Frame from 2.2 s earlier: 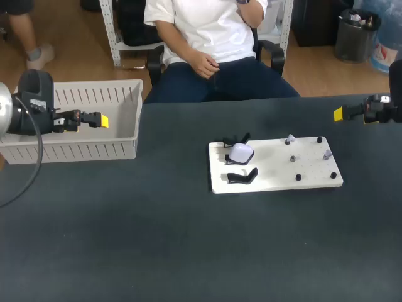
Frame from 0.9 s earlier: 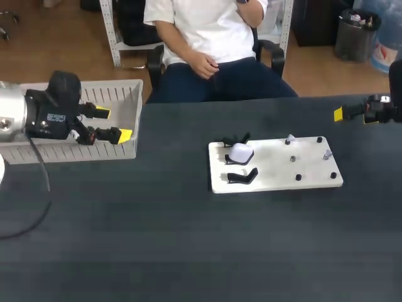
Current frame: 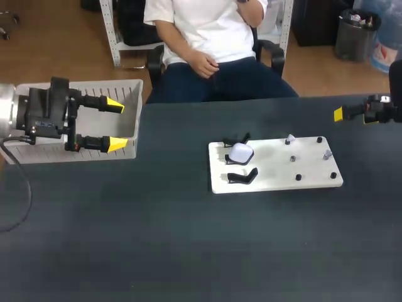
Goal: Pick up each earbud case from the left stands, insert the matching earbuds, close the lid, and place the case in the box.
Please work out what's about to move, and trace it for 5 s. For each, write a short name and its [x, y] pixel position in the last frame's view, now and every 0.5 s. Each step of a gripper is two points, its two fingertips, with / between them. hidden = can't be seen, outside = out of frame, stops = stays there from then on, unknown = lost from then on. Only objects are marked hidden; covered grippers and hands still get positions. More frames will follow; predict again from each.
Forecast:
robot's left gripper: [123, 109]/[125, 140] [159, 127]/[161, 158] [195, 133]/[195, 161] [211, 136]/[214, 162] [213, 137]/[216, 163] [229, 141]/[234, 167] [228, 140]/[232, 165] [231, 141]/[234, 165] [237, 145]/[239, 164] [240, 148]/[241, 163] [242, 150]/[243, 162]

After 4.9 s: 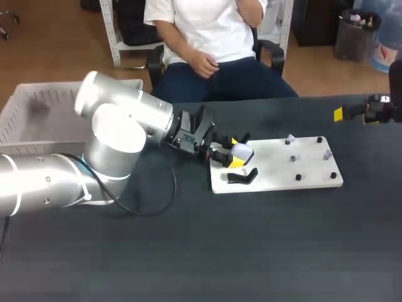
lavender earbud case: [241, 153] [241, 153] [242, 148] [244, 143] [248, 137] [260, 127] [267, 127] [268, 127] [268, 126] [265, 124] [262, 121]
robot's left gripper: [242, 150]/[243, 163] [243, 151]/[243, 162] [243, 153]/[244, 159] [244, 146]/[244, 153] [249, 138]/[250, 145] [262, 128]/[263, 135] [269, 129]/[270, 136] [272, 129]/[272, 136] [273, 133]/[273, 140] [256, 120]/[257, 127] [258, 121]/[259, 128]
robot's right gripper: [337, 118]/[365, 120] [337, 118]/[365, 120] [337, 118]/[365, 120] [337, 118]/[365, 120] [317, 131]/[344, 133] [293, 139]/[318, 136] [283, 138]/[308, 136] [278, 135]/[302, 134] [280, 130]/[305, 128] [303, 121]/[329, 116] [328, 132]/[358, 125]

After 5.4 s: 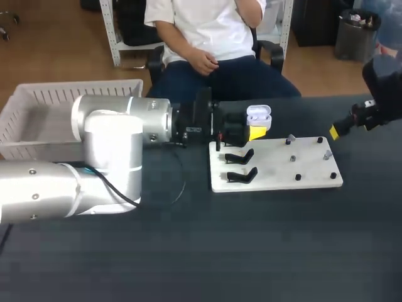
robot's right gripper: [336, 136]/[367, 128] [337, 136]/[370, 127] [337, 137]/[371, 126] [329, 149]/[365, 136] [322, 157]/[355, 141] [320, 170]/[350, 152] [323, 164]/[341, 153] [329, 161]/[338, 155] [329, 159]/[336, 154] stops

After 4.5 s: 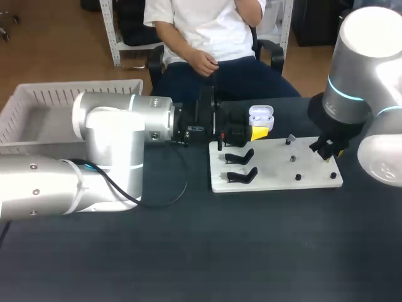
lavender earbud: hidden hidden [336, 142] [343, 129] [345, 133] [335, 130] [325, 126] [324, 125] [313, 123] [296, 120] [280, 116]
robot's right gripper: [328, 159]/[336, 154] [328, 158]/[333, 155] [332, 145]/[338, 142] [340, 132]/[347, 130] [344, 136]/[352, 134] [328, 128]/[336, 130] [324, 128]/[332, 131] [324, 129]/[332, 131] [308, 126]/[316, 129] [285, 114]/[292, 117] [272, 110]/[278, 113]

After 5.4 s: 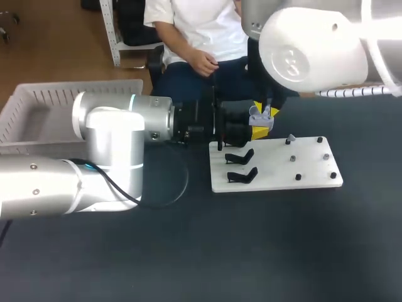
robot's right gripper: [267, 113]/[273, 115] [267, 114]/[274, 117] [267, 117]/[274, 119] [267, 118]/[273, 121] [266, 120]/[273, 122] [259, 115]/[271, 119] [255, 105]/[289, 112] [293, 91]/[334, 97] [313, 105]/[348, 111] [304, 120]/[336, 126] [297, 125]/[325, 133]

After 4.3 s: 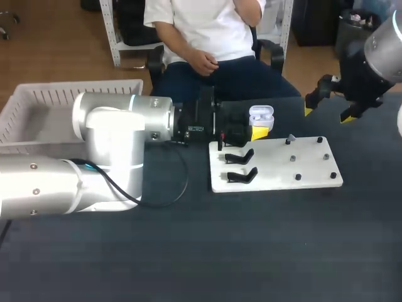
lavender earbud: [291, 138] [291, 138] [291, 138] [291, 138] [291, 138] [291, 138] [291, 138] [291, 138] [292, 138] [297, 135] [303, 132]
robot's right gripper: [309, 113]/[342, 120] [299, 125]/[328, 132] [290, 130]/[318, 139] [285, 133]/[310, 142] [283, 137]/[305, 145] [287, 139]/[302, 145] [289, 141]/[303, 146] [289, 141]/[300, 146] [287, 141]/[298, 145] [289, 141]/[295, 144] [291, 137]/[297, 139]

